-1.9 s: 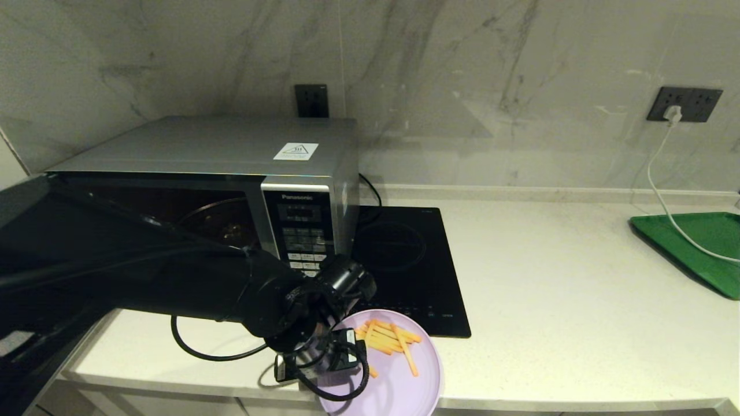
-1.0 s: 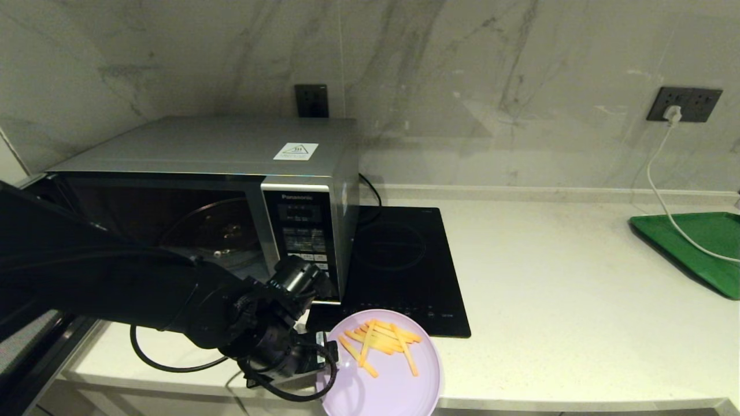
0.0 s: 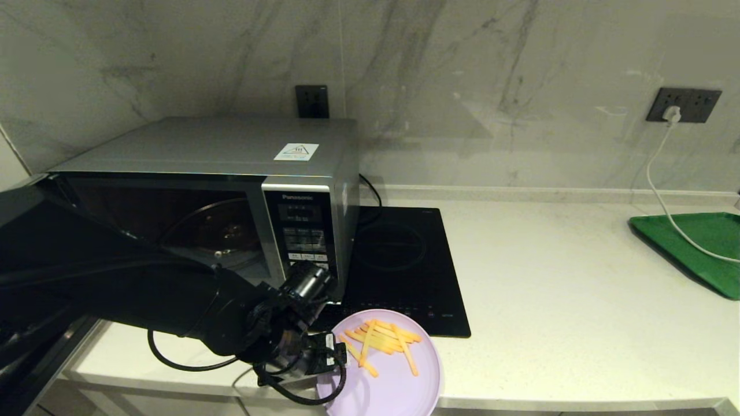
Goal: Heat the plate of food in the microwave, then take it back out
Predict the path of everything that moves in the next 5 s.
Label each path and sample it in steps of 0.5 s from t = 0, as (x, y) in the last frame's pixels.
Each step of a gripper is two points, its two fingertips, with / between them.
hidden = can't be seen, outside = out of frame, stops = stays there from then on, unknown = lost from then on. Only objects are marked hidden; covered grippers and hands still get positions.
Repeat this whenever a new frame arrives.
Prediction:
purple plate of fries: (380, 367) (380, 367) (383, 370) (387, 375) (394, 379) (338, 375) (282, 372) (224, 367) (198, 313) (178, 268) (187, 256)
robot's left gripper: (295, 376)/(354, 364) (302, 377)/(349, 368) (321, 376)/(326, 375) (332, 374)/(337, 373) (339, 374)/(341, 374) (333, 389)/(335, 389) (273, 399)/(275, 398) (165, 396)/(167, 395) (145, 344)/(147, 342) (142, 301)/(143, 299) (156, 289)/(157, 287)

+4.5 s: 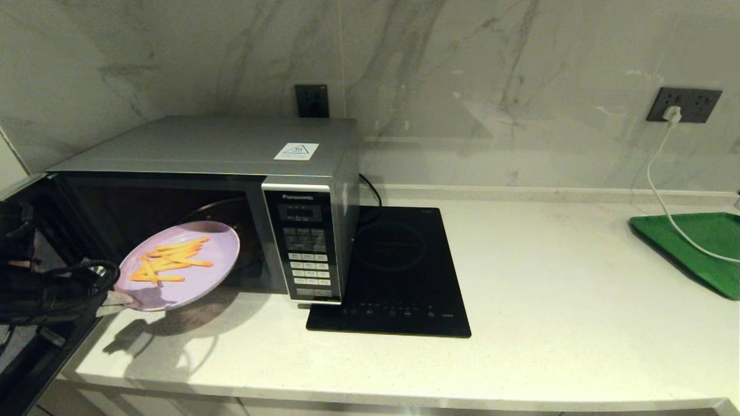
purple plate of fries: (177, 266) (188, 255) (199, 244) (208, 237) stops
robot's left gripper: (142, 300)/(143, 298) (157, 288)/(158, 286) (177, 270)/(178, 268) (190, 261)/(191, 260) (197, 262)/(198, 260) (191, 267)/(202, 248) (177, 259)/(201, 219) (152, 282)/(178, 243) outside outside outside

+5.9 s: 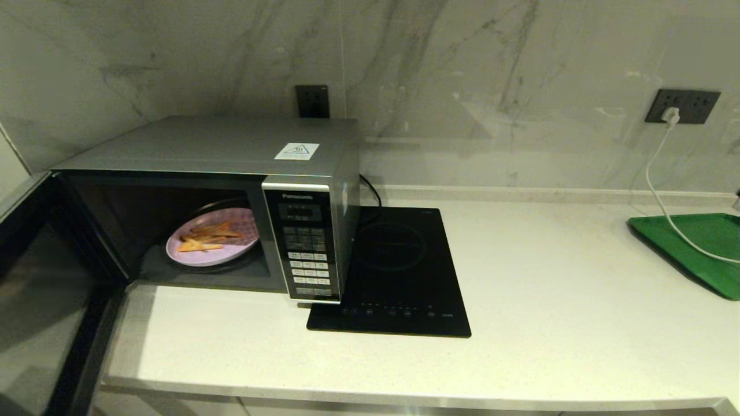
silver and black microwave door: (44, 311) (146, 263) (166, 239) stops
robot's left gripper: outside outside (117, 303)/(118, 302) (230, 326)/(232, 325) (294, 356)/(295, 355) (334, 330)/(335, 330) (329, 315)/(330, 315) (331, 297)/(332, 297) (332, 292)/(334, 292) (330, 295)/(331, 295) (289, 338)/(291, 338)

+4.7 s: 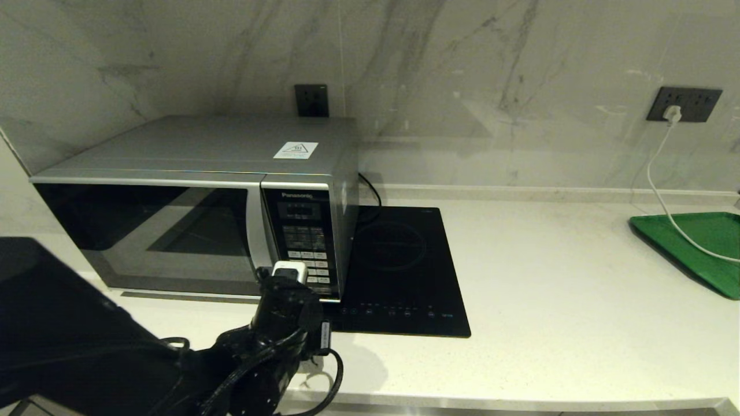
robot's left gripper: (316, 311)/(318, 311) (249, 344)/(251, 344) (30, 269)/(33, 269) outside outside outside outside outside outside outside outside

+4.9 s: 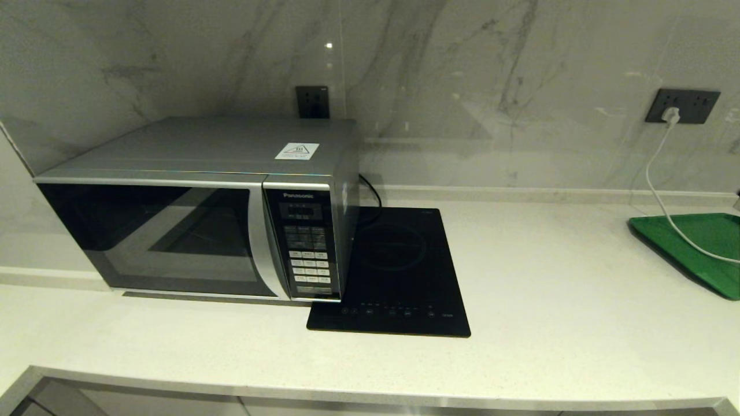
robot's left gripper: outside (61, 313)/(62, 313) (174, 265)/(169, 261) (203, 248)/(196, 263) (237, 270)/(233, 284) (255, 269)/(255, 286) (271, 266)/(273, 288) (278, 269)/(279, 291) (284, 269)/(284, 292) (288, 276)/(284, 299) (280, 281)/(264, 300)

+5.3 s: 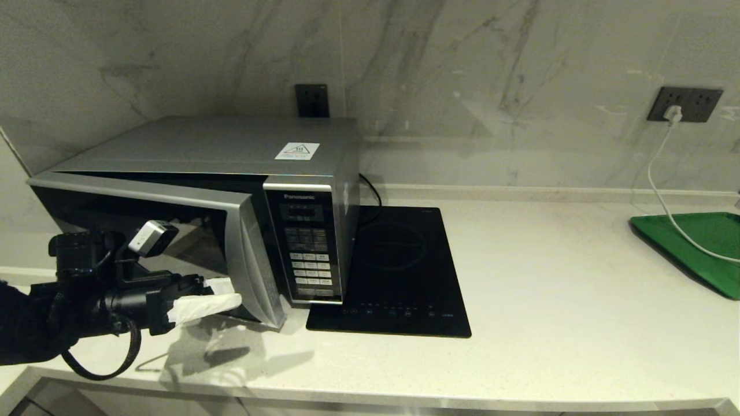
silver and black microwave door: (162, 248) (163, 247) (164, 245) (165, 244) (165, 244) (165, 244) (165, 244) (163, 248) (149, 269) (108, 305) (67, 313)
robot's left gripper: (261, 284)/(243, 300) (179, 304)/(185, 323) (125, 302)/(161, 316) (145, 210)/(181, 213) (111, 126)/(113, 126) (190, 137)/(192, 137) (223, 158)/(225, 158) (231, 178)/(233, 178) (199, 200)/(201, 199) (78, 216)/(81, 215) (54, 217)/(57, 216)

